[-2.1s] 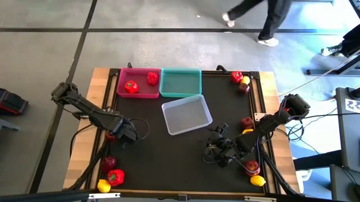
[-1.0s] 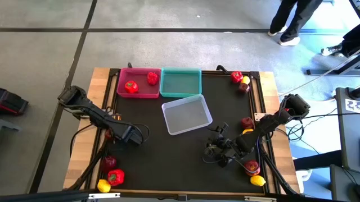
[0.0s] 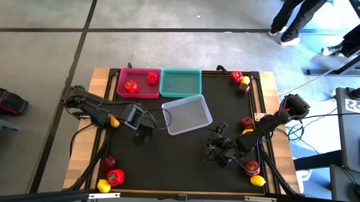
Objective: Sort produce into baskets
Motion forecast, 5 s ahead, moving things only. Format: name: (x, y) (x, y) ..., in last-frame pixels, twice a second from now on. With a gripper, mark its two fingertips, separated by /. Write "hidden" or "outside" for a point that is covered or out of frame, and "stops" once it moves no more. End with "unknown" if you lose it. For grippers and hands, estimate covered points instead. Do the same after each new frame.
clear plastic basket: (187, 114) (187, 114) (187, 114) (185, 121) (183, 125) (182, 128) stops
left gripper: (138, 134)/(141, 123) (161, 130)/(164, 120) (172, 130)/(175, 118) (170, 130)/(173, 119) (170, 129)/(172, 118) (170, 128)/(172, 117) (170, 128)/(172, 117) (170, 128)/(173, 117) (170, 128)/(173, 117) (170, 128)/(173, 117) (166, 132)/(172, 116)
right gripper: (206, 143)/(208, 128) (209, 132)/(209, 118) (206, 126)/(205, 113) (204, 130)/(205, 122) (203, 133)/(204, 128) (202, 137)/(203, 133) stops

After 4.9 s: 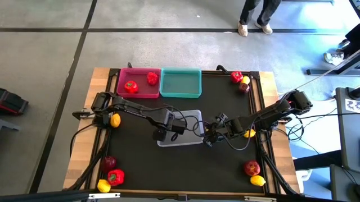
left gripper: (169, 131)/(174, 114) (156, 137)/(162, 120) (139, 150)/(148, 135) (120, 169)/(134, 158) (110, 179)/(126, 170) (109, 181)/(126, 173) (109, 181)/(126, 174) (109, 181)/(125, 175) stops

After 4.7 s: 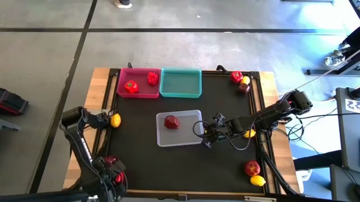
red bell pepper: (116, 177) (117, 175) (118, 174) hidden hidden (142, 101) (148, 80) (151, 88) stops
left gripper: (110, 180)/(123, 175) (111, 178)/(124, 173) (112, 177)/(125, 171) (119, 161)/(128, 153) (130, 136)/(134, 125) (143, 107)/(142, 96) (151, 86)/(145, 75) (153, 93)/(148, 82) (155, 94)/(150, 83) (155, 95)/(150, 81) (158, 99)/(153, 84)
right gripper: (199, 137)/(199, 135) (198, 137)/(198, 135) (198, 137)/(198, 135) (198, 136)/(198, 134) (198, 134)/(198, 133) (197, 130)/(197, 129) (196, 126)/(196, 125) (196, 126)/(196, 125) (195, 126)/(195, 125) (195, 126)/(195, 125) (199, 123)/(199, 118)

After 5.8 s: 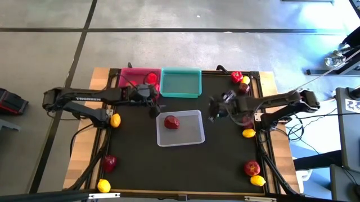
right gripper: (210, 114)/(210, 102) (221, 94)/(224, 80) (224, 89)/(229, 76) (225, 87)/(232, 74) (228, 85)/(236, 73) (230, 83)/(240, 72) (231, 82)/(241, 72) (232, 82)/(242, 72) (233, 81)/(241, 73) (230, 80)/(238, 72) (227, 79)/(234, 70)

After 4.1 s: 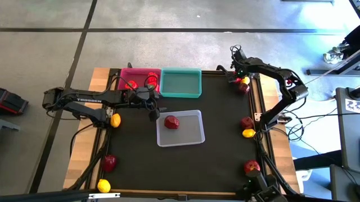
red bell pepper: (237, 77) (233, 76) (229, 75) (217, 84) (206, 96) (205, 106) (202, 114) (201, 111) (195, 114) (189, 117) (187, 113)
left gripper: (166, 109)/(161, 95) (166, 107)/(161, 93) (165, 105)/(161, 91) (165, 105)/(161, 91) (165, 107)/(161, 92) (166, 109)/(163, 95) (167, 112)/(164, 98) (168, 112)/(164, 98) (164, 113)/(162, 98) (164, 115)/(163, 100) (164, 116)/(163, 100)
right gripper: (233, 81)/(241, 73) (229, 80)/(237, 71) (226, 79)/(233, 70) (214, 88)/(219, 78) (205, 101)/(207, 90) (204, 111)/(205, 101) (202, 119)/(201, 109) (200, 116)/(199, 106) (194, 121)/(194, 109) (187, 124)/(187, 112) (185, 120)/(186, 108)

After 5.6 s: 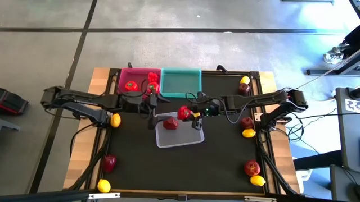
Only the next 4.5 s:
red bell pepper: (184, 113) (184, 114) (181, 115) (181, 115) (176, 110) (166, 102) (154, 90) (147, 80) (143, 76) (142, 79)
left gripper: (172, 117)/(171, 102) (179, 120)/(179, 106) (182, 122)/(183, 108) (182, 121)/(183, 109) (178, 116)/(178, 104) (168, 108)/(167, 97) (156, 94)/(152, 85) (150, 84)/(143, 76) (147, 80)/(139, 73) (147, 82)/(138, 76)
right gripper: (183, 120)/(184, 108) (183, 121)/(183, 109) (181, 123)/(181, 110) (181, 123)/(182, 109) (187, 119)/(191, 104) (195, 116)/(199, 103) (198, 116)/(202, 104) (200, 116)/(203, 105) stops

